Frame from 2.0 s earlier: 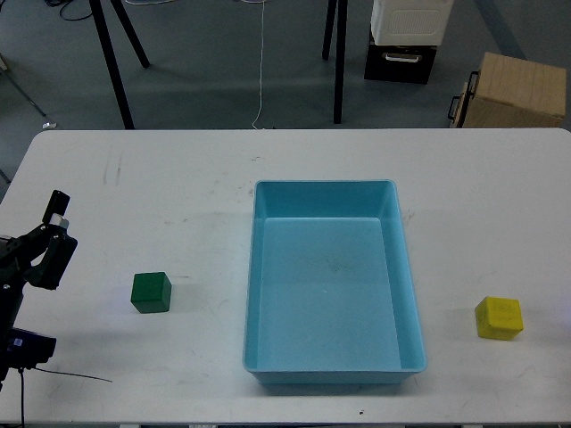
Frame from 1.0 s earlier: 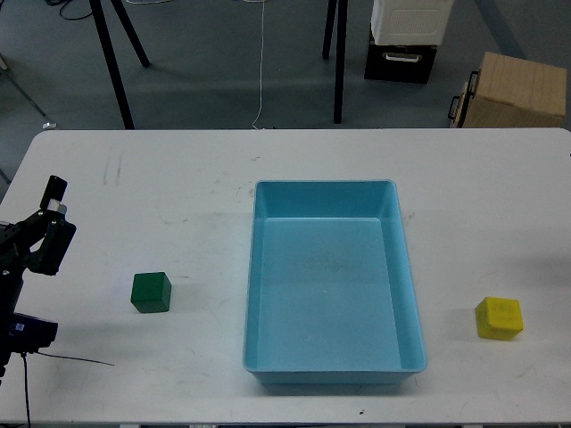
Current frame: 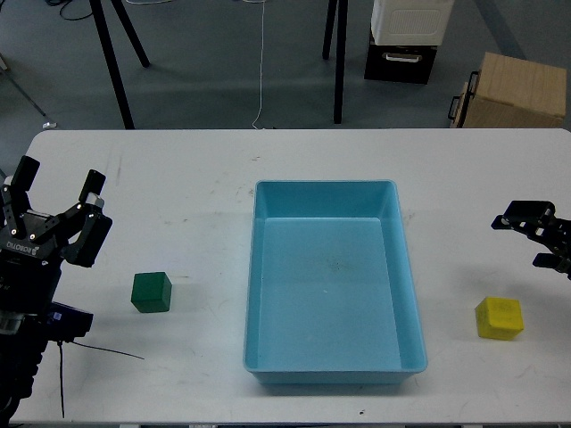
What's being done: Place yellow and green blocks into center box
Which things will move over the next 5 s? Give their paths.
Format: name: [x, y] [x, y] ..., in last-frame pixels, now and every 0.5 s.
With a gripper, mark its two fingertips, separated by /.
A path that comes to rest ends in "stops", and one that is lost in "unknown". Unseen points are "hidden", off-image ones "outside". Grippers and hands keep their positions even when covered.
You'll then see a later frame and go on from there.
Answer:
yellow block: [499, 318] [499, 318] [499, 318] [499, 318] [490, 315] [396, 248] [324, 286] [310, 303] stops
robot's left gripper: [38, 158]/[100, 174] [50, 164]/[110, 180] [51, 166]/[111, 181] [52, 167]/[111, 181] [52, 167]/[112, 182] [52, 168]/[112, 183] [52, 167]/[111, 181] [54, 166]/[114, 182] [54, 162]/[113, 178] [55, 158]/[115, 174] [69, 163]/[128, 181]
robot's right gripper: [496, 223]/[534, 258] [479, 270]/[534, 280] [483, 304]/[540, 308] [461, 314]/[511, 318] [480, 316]/[481, 317] [422, 209]/[423, 209] [292, 292]/[344, 279] [303, 246]/[355, 243] [385, 96]/[410, 150] outside/[466, 10] outside/[563, 95]

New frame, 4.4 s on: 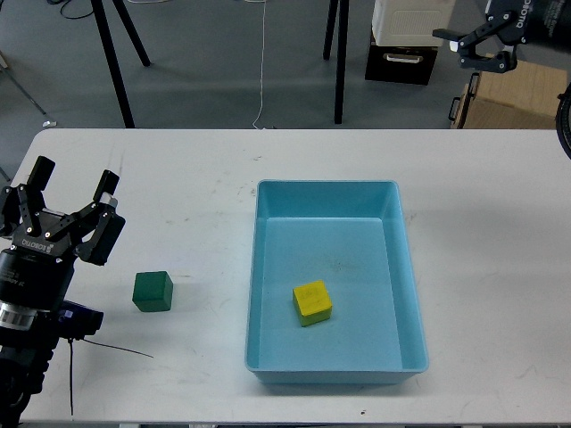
robot's left gripper: [53, 160]/[113, 176] [68, 162]/[128, 181] [45, 163]/[105, 169] [3, 156]/[71, 164] outside/[29, 124] [32, 51]/[79, 122] [188, 162]/[158, 208] [160, 246]/[107, 253] [149, 283]/[96, 282] [161, 288]/[110, 285] [172, 288]/[122, 283]
robot's right gripper: outside/[431, 34] outside/[556, 43] outside/[539, 175] outside/[518, 195] [566, 180]/[501, 201] outside/[512, 193] outside/[520, 191] outside/[518, 203] outside/[517, 207] stops

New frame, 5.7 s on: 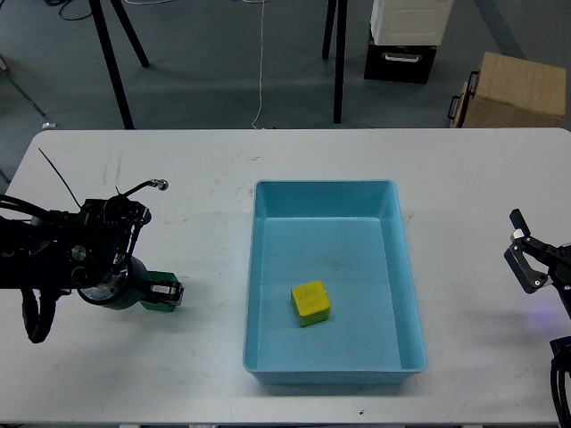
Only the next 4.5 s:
green block: [159, 292] [154, 207] [299, 241] [310, 265] [318, 278] stops
robot's left gripper: [157, 295]/[154, 295] [154, 206]/[153, 206] [302, 253]/[299, 251] [320, 283]/[296, 271] [331, 287]/[289, 267] [325, 210]/[278, 208] [317, 23]/[287, 76] outside/[274, 7] outside outside/[52, 166]
robot's right gripper: outside/[519, 211] outside/[520, 211] outside/[529, 211] outside/[528, 214] outside/[528, 214] outside/[527, 215] outside/[514, 216] outside/[507, 210] outside/[523, 203] outside/[519, 251]

